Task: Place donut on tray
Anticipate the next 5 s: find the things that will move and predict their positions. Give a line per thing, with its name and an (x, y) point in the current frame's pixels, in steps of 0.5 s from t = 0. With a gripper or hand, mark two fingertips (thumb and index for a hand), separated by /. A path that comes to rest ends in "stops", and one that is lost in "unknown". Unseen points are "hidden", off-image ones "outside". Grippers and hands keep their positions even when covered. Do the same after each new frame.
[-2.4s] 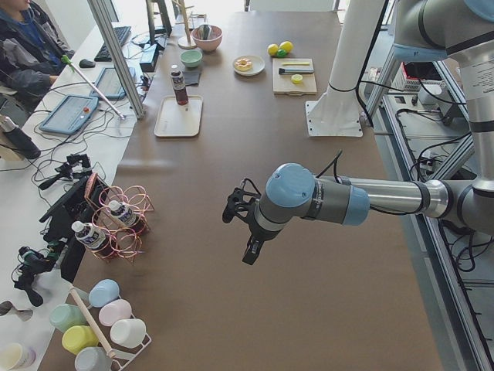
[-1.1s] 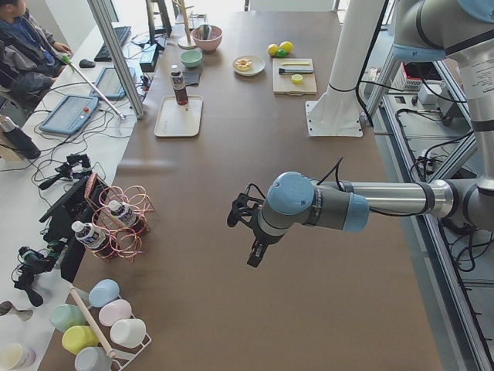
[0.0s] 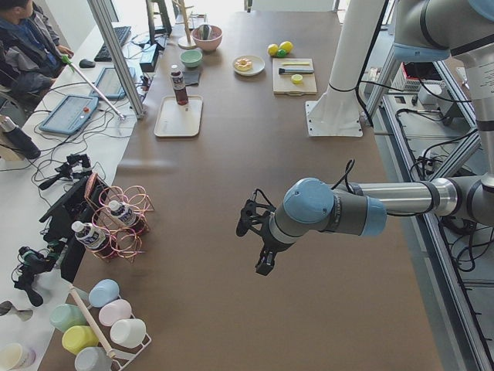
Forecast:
robot's left gripper: (258, 267)/(267, 238) (257, 266)/(266, 238) (257, 265)/(267, 237) (256, 266)/(265, 238) (253, 267)/(263, 239) (253, 267)/(263, 239) (254, 267)/(264, 239) (252, 257)/(259, 228) (228, 213)/(231, 188) (227, 168)/(227, 147) (236, 135)/(234, 116)
robot's right gripper: (249, 12)/(248, 7) (246, 28)/(246, 23) (244, 46)/(245, 41) (245, 54)/(246, 49) (247, 59)/(247, 55) (247, 58)/(248, 57) (248, 58)/(248, 58) (245, 58)/(245, 57) (241, 57)/(241, 57) (240, 62)/(240, 62) (240, 69)/(240, 69)

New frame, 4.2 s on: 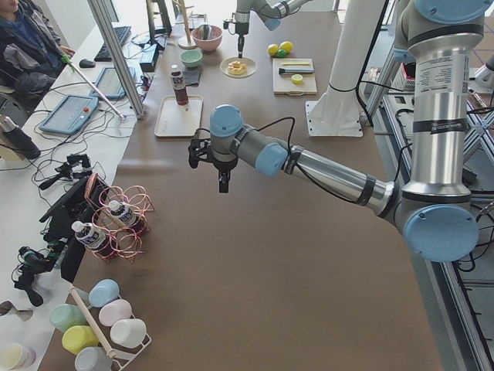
round cream plate: (238, 67) hidden hidden hidden (247, 90) (248, 91) (249, 93) (247, 94) (240, 96) (217, 104) (194, 111)
glazed yellow donut: (237, 68) hidden hidden hidden hidden hidden hidden (244, 93) (236, 96) (212, 104) (189, 111)
person's left hand: (68, 53)/(74, 55) (68, 53)/(74, 55) (68, 53)/(74, 55) (68, 53)/(74, 55) (68, 52)/(74, 55) (71, 45)/(76, 45) (74, 37)/(77, 36) (80, 32)/(84, 30) (91, 30)/(97, 30) (80, 41)/(86, 42) (68, 52)/(75, 54)
robot's left gripper: (224, 191)/(226, 167) (230, 151)/(230, 131) (242, 124)/(239, 106) (247, 114)/(243, 97) (247, 112)/(244, 97) (251, 109)/(248, 96) (251, 104)/(250, 102) (251, 103)/(251, 103) (247, 108)/(247, 107) (226, 116)/(225, 115) (200, 122)/(200, 122)
robot's right gripper: (240, 58)/(240, 58) (240, 66)/(240, 65) (241, 71)/(241, 71) (248, 75)/(248, 75) (254, 76)/(254, 76) (256, 76)/(256, 76) (256, 76)/(256, 76) (255, 75)/(256, 75) (248, 68)/(250, 64) (244, 56)/(247, 49) (243, 42)/(243, 33)

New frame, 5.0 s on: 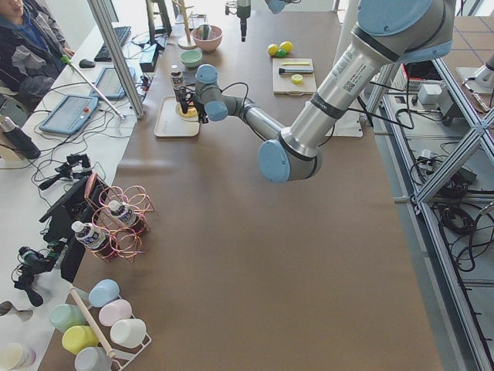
round cream plate: (193, 111) (181, 116) (175, 119) (177, 118) stops
glazed yellow donut: (188, 111) (176, 116) (170, 119) (171, 119) stops
robot's left gripper: (199, 123)/(199, 122) (185, 130)/(185, 129) (181, 131)/(180, 131) (183, 131)/(183, 130) (184, 133)/(182, 124) (186, 137)/(185, 124) (179, 172)/(187, 154) (190, 218)/(205, 198) (219, 252)/(233, 229) (223, 251)/(237, 228) (223, 250)/(237, 227)
robot's right gripper: (243, 41)/(242, 33) (239, 31)/(237, 22) (241, 26)/(238, 18) (242, 26)/(239, 18) (242, 25)/(239, 17) (240, 22)/(238, 15) (237, 22)/(234, 15) (236, 19)/(233, 12) (237, 14)/(235, 8) stops

